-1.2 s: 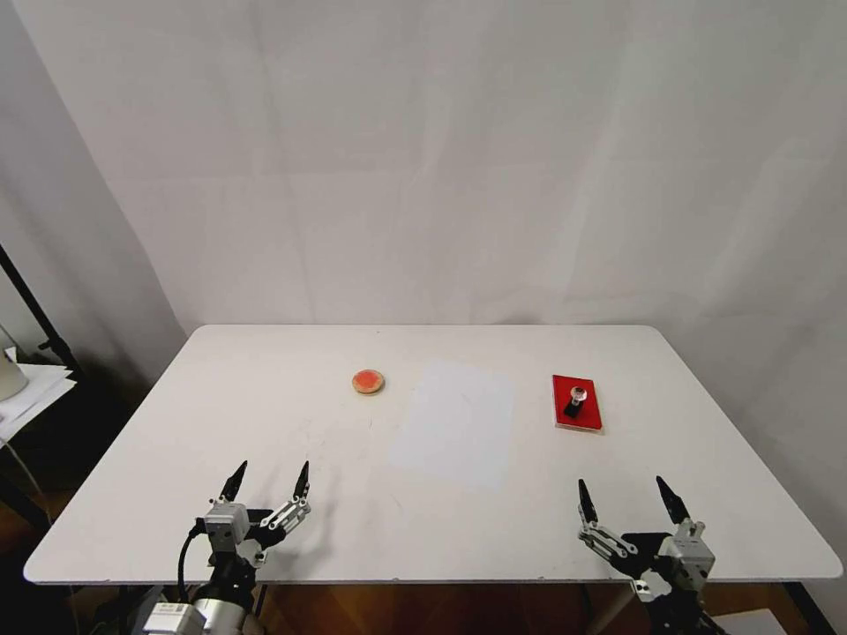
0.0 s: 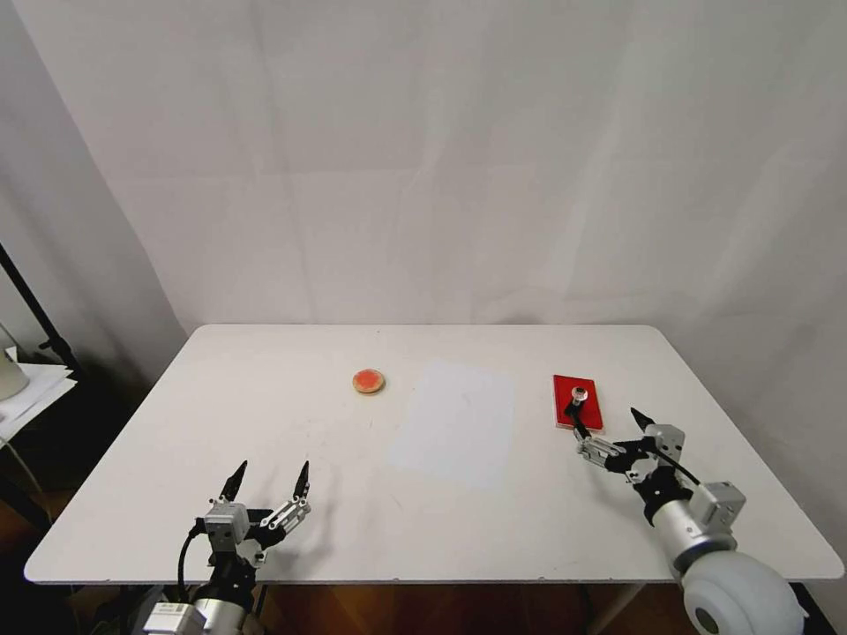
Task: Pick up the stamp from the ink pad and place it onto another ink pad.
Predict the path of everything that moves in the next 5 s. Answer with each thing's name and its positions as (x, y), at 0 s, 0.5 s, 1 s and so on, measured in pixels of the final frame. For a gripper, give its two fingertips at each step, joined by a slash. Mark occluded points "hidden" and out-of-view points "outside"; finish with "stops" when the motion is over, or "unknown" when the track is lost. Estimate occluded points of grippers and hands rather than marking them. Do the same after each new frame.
black stamp with clear knob: (576, 402) (576, 402) (576, 402) (580, 400) (584, 393) (544, 389) (477, 387) (461, 379) (458, 369) (410, 352) (366, 358)
right gripper: (570, 411)/(631, 407) (566, 404)/(614, 401) (561, 397)/(598, 394) (570, 397)/(585, 394) (574, 391)/(582, 388) (534, 387)/(543, 384) (468, 385)/(476, 381) (452, 377)/(460, 373) (448, 368)/(456, 364) (400, 351)/(408, 347) (357, 358)/(365, 354)

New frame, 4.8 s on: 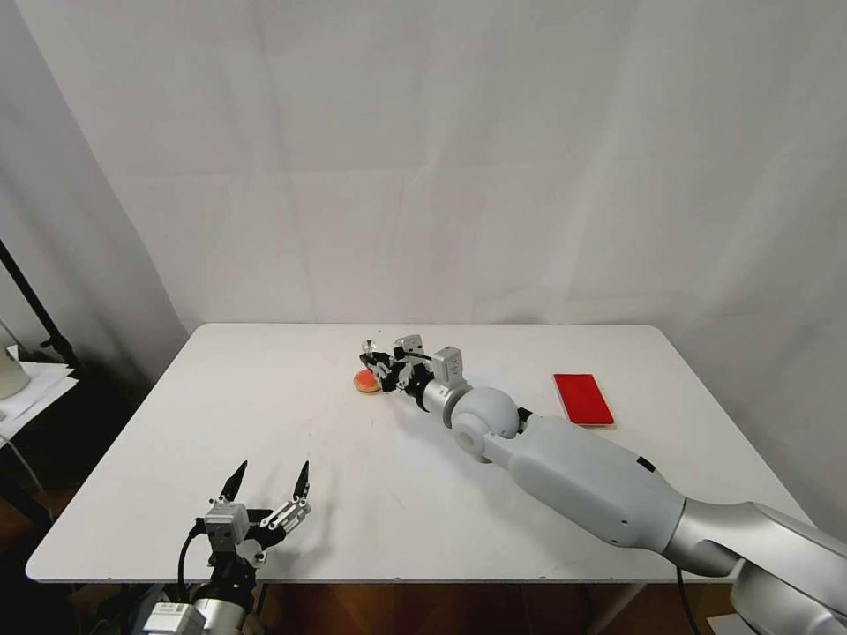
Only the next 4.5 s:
black stamp with clear knob: (369, 356) (361, 361) (363, 369) stops
right gripper: (360, 356)/(368, 352) (352, 361)/(360, 357) (355, 369)/(363, 365) (354, 374)/(368, 365) (357, 384)/(387, 364) (430, 386)/(481, 354) (532, 425)/(595, 405) (586, 472)/(657, 466) stops

